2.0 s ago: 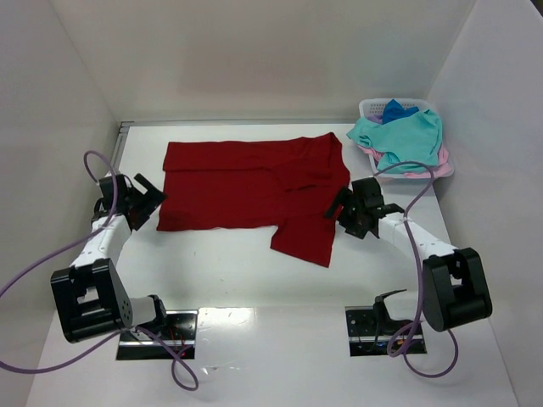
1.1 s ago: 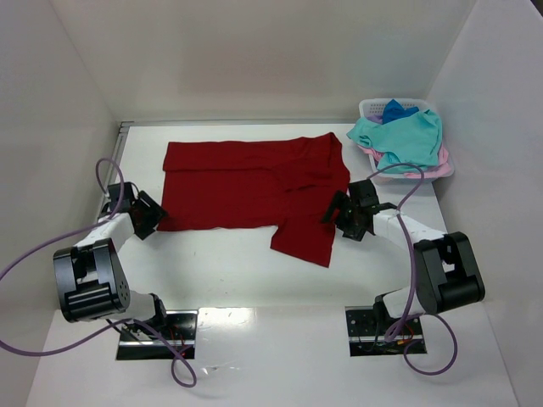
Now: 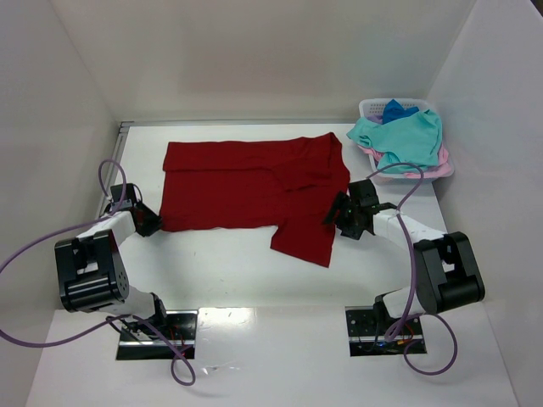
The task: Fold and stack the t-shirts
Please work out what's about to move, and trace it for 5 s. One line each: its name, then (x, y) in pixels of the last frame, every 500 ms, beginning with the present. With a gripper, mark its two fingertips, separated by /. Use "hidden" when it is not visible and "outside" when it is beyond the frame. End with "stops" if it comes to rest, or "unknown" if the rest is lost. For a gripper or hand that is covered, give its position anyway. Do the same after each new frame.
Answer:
dark red t-shirt: (259, 190) (259, 190) (259, 190) (259, 188) (259, 184) (259, 179) (258, 173) (258, 168) stops
robot's left gripper: (160, 226)/(161, 224) (160, 225)/(160, 225) (161, 226)/(161, 226) (161, 226)/(161, 226) (157, 217)/(157, 217) (152, 192)/(152, 192) (157, 180)/(157, 180) (161, 168)/(161, 168) (164, 163)/(164, 163) (164, 160)/(164, 160) (162, 158)/(165, 156)
robot's right gripper: (323, 223)/(341, 233) (326, 229)/(334, 234) (326, 229)/(336, 234) (327, 230)/(327, 230) (330, 226)/(330, 226) (332, 198)/(332, 198) (329, 178)/(329, 178) (332, 162)/(332, 162) (329, 161)/(329, 161) (331, 153)/(331, 153) (329, 159)/(329, 159)

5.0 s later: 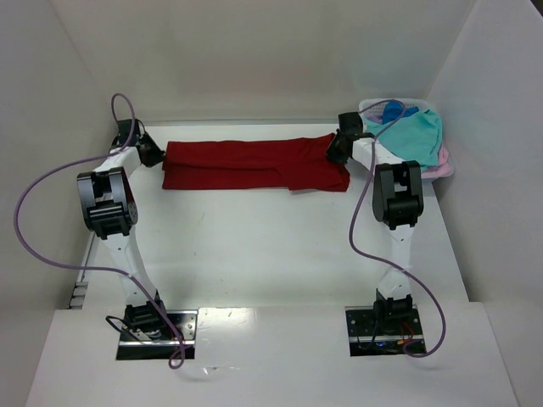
robot's left gripper: (164, 158)/(165, 157) (163, 154)/(182, 143) (192, 164)/(214, 159) (226, 170)/(248, 169) (237, 171)/(259, 172) (239, 175)/(261, 175) stops
robot's right gripper: (329, 159)/(329, 159) (322, 149)/(339, 157) (324, 160)/(342, 169) (310, 172)/(328, 181) (302, 177)/(319, 186) (296, 180)/(313, 189) (299, 182)/(303, 185) (298, 173)/(303, 176) (294, 172)/(309, 179) (300, 179)/(313, 185) (303, 178)/(309, 181)

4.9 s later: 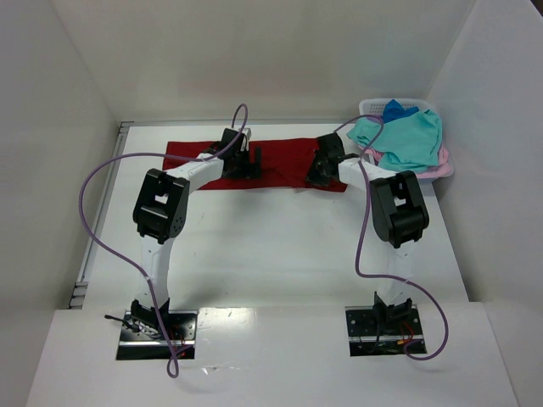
robot's right gripper: (305, 180)/(308, 181) (303, 177)/(309, 180) (307, 173)/(307, 173) (305, 145)/(305, 145) (299, 132)/(305, 134) (301, 137)/(315, 142) (317, 144)/(329, 150) (311, 146)/(322, 152) (308, 143)/(315, 148) (301, 142)/(314, 150) (308, 146)/(321, 152)

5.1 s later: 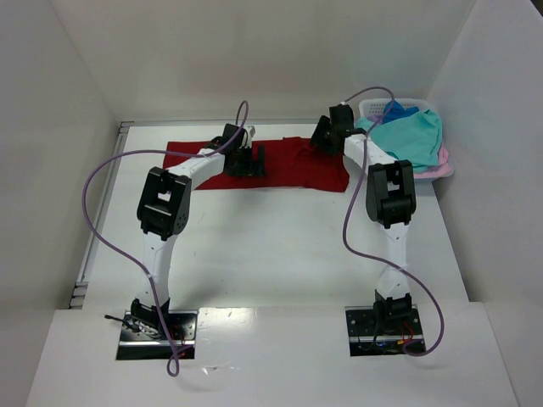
robot's right gripper: (309, 144)/(322, 150) (320, 150)/(333, 156) (325, 150)/(338, 157) (309, 143)/(309, 143) (301, 152)/(301, 152) (314, 148)/(315, 149) (325, 138)/(326, 138) (310, 148)/(311, 149) (309, 149)/(310, 150) (321, 140)/(323, 140) (321, 155)/(328, 156)

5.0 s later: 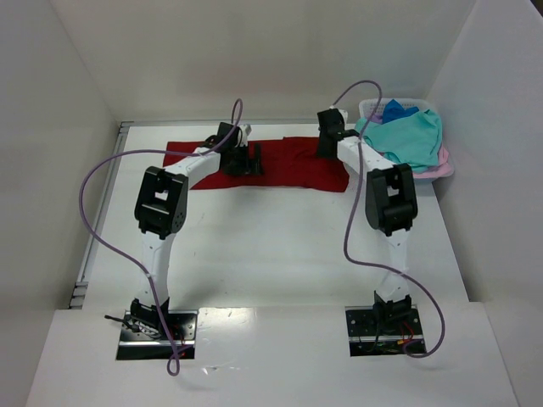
dark red t-shirt: (257, 164) (256, 164) (256, 164) (256, 164) (256, 164) (256, 164) (256, 164) (260, 169) (267, 180) (275, 195) (286, 211)
robot's left gripper: (240, 174)/(261, 173) (213, 169)/(234, 166) (194, 177)/(216, 172) (183, 178)/(205, 174) (189, 139)/(209, 150) (198, 145)/(213, 160) (190, 154)/(206, 168) (193, 173)/(213, 182) (208, 198)/(229, 206) (227, 225)/(249, 234) (251, 255)/(273, 262)
robot's right gripper: (321, 155)/(328, 156) (325, 177)/(327, 178) (328, 181)/(328, 181) (329, 181)/(330, 181) (313, 141)/(338, 149) (313, 150)/(338, 157) (312, 151)/(337, 158) (311, 151)/(336, 158) (313, 146)/(338, 152) (313, 149)/(338, 156) (302, 166)/(326, 171)

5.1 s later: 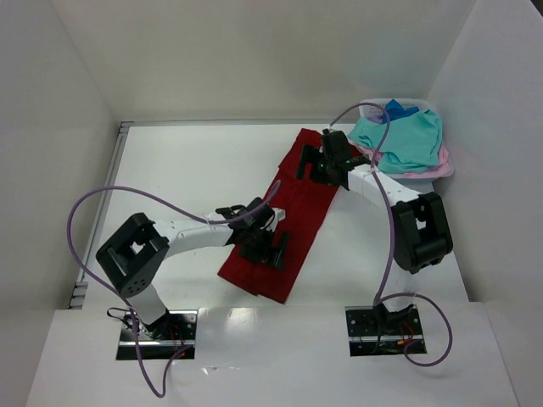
dark red t-shirt: (289, 215) (288, 215) (288, 215) (278, 212) (267, 209) stops
robot's left gripper: (258, 264)/(281, 270) (254, 236)/(280, 241) (252, 231)/(278, 236) (253, 229)/(279, 236) (251, 232)/(277, 239) (249, 232)/(275, 239) (247, 230)/(273, 236) (241, 197)/(267, 202) (219, 194)/(242, 191) (221, 228)/(241, 224) (223, 259)/(245, 253)
robot's right gripper: (296, 175)/(321, 180) (296, 157)/(321, 163) (303, 170)/(327, 176) (295, 159)/(318, 164) (248, 159)/(271, 160) (254, 159)/(278, 160) (260, 157)/(284, 158) (284, 132)/(312, 136) (299, 194)/(323, 199) (288, 229)/(313, 234) (293, 261)/(318, 267)

